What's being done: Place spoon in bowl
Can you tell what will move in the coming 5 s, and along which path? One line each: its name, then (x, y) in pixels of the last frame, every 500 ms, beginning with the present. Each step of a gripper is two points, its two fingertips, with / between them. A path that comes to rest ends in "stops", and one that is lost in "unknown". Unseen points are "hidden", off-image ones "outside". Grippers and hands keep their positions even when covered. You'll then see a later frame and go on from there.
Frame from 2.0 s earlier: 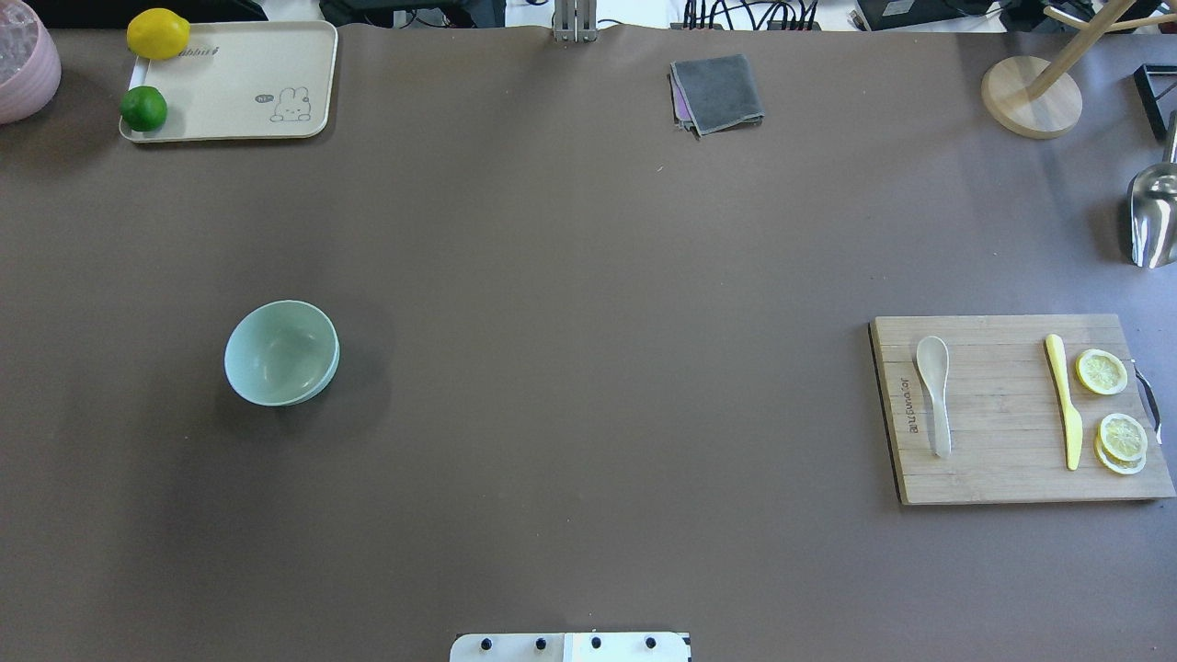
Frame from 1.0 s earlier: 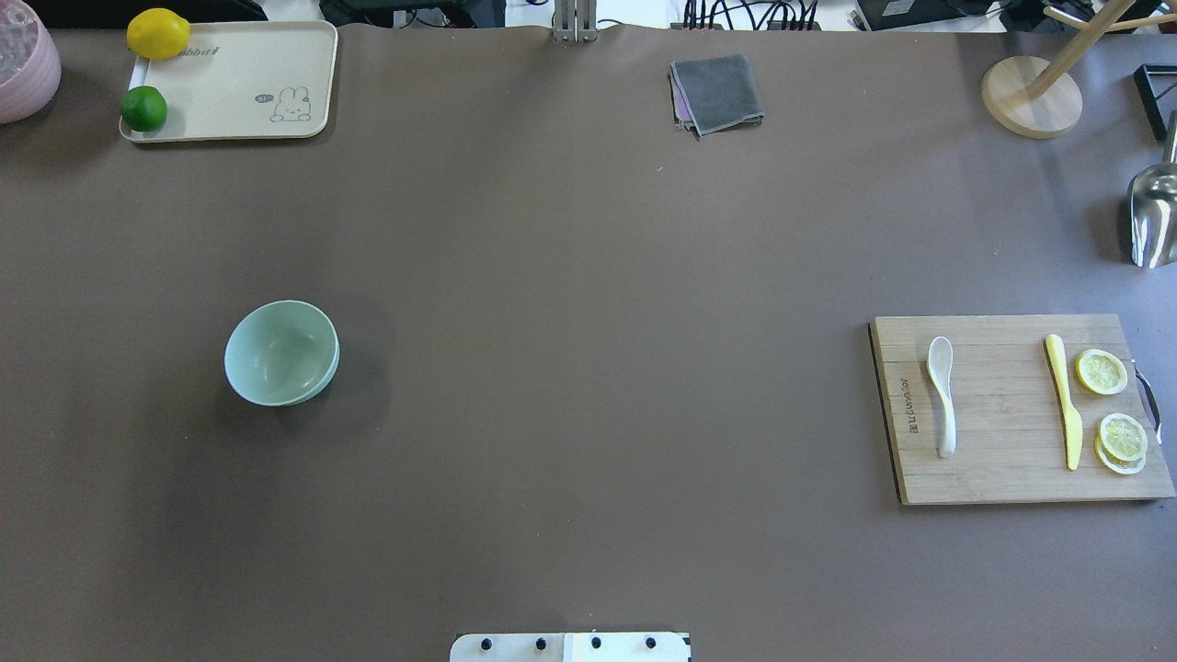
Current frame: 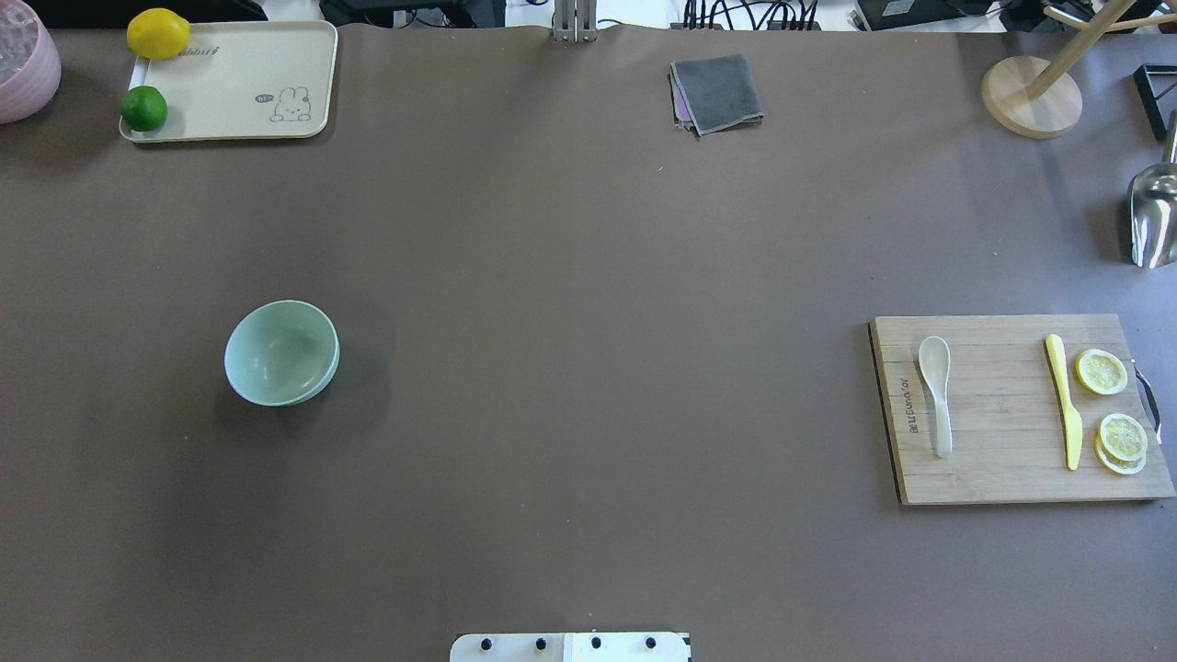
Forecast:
light green bowl: (281, 353) (281, 353) (281, 353) (285, 353) (289, 353) (305, 348) (332, 338) (381, 319) (509, 281) (559, 317) (584, 335)
robot's left gripper: outside outside (145, 292)/(198, 296) (223, 350)/(277, 355) (219, 356)/(271, 361) (247, 361)/(255, 362) (280, 345)/(282, 345) (384, 287)/(386, 287) (467, 291)/(470, 290) (525, 333)/(528, 332) (518, 333)/(549, 332)

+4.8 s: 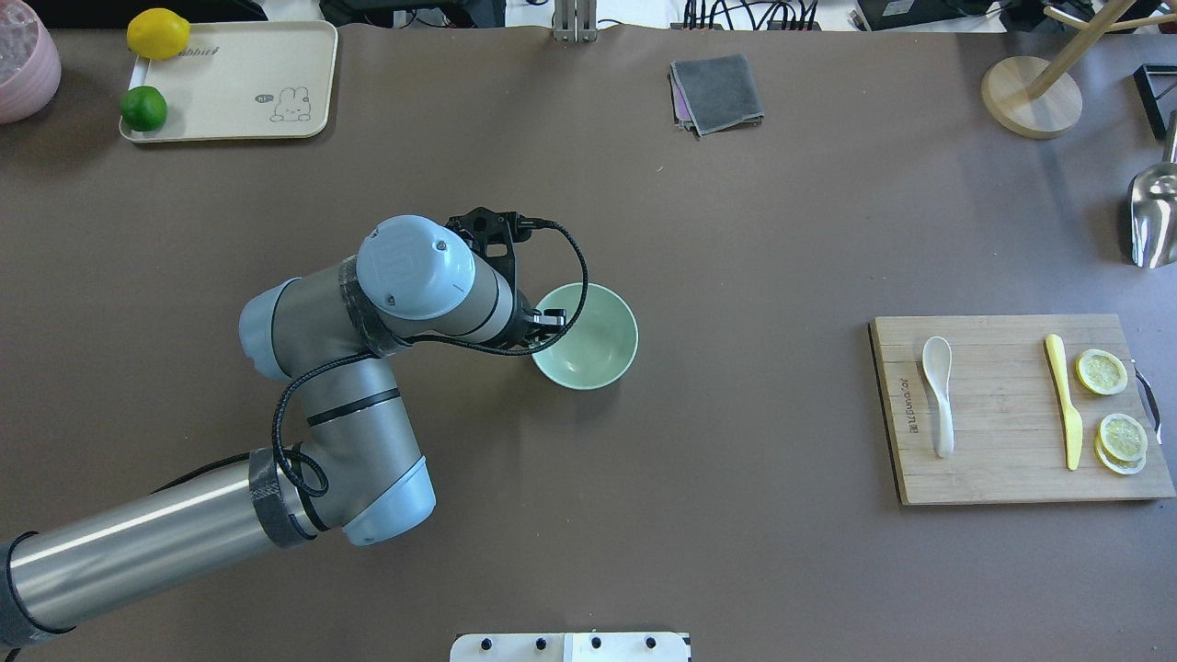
white spoon: (938, 392) (938, 392) (938, 392) (938, 392) (938, 392) (938, 392) (927, 374) (916, 356) (904, 337) (788, 340) (655, 346)
robot's left gripper: (529, 338)/(534, 338) (489, 302)/(548, 298) (386, 230)/(455, 228) (327, 179)/(397, 184) (311, 172)/(381, 179) (311, 172)/(380, 179) (310, 172)/(380, 180) (310, 174)/(380, 181) (301, 164)/(370, 172) (184, 124)/(255, 139) (139, 109)/(211, 124)
robot's right gripper: outside outside (1081, 284)/(1150, 286) (960, 350)/(1030, 359) (928, 389)/(998, 396) (902, 402)/(967, 406) (914, 409)/(953, 411) (926, 408)/(940, 409) (903, 368)/(915, 369) (753, 301)/(767, 304) (587, 320)/(601, 323)

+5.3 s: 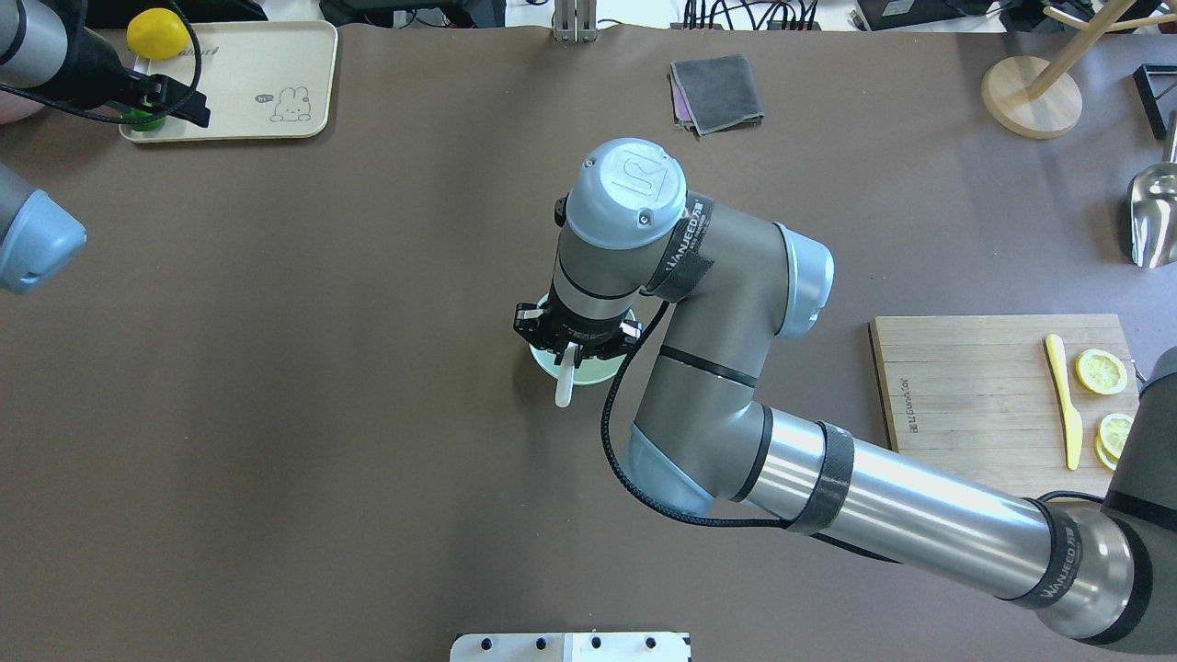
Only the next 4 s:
robot's left gripper: (128, 103)/(201, 118) (125, 100)/(198, 115) (129, 97)/(202, 111) (136, 88)/(209, 103) (138, 82)/(211, 98) (108, 112)/(181, 127) (27, 160)/(99, 175) outside outside
robot's right gripper: (561, 360)/(574, 362) (567, 381)/(580, 383) (579, 361)/(592, 364) (553, 334)/(620, 345) (698, 205)/(770, 210) (1030, 154)/(1097, 153) outside outside outside

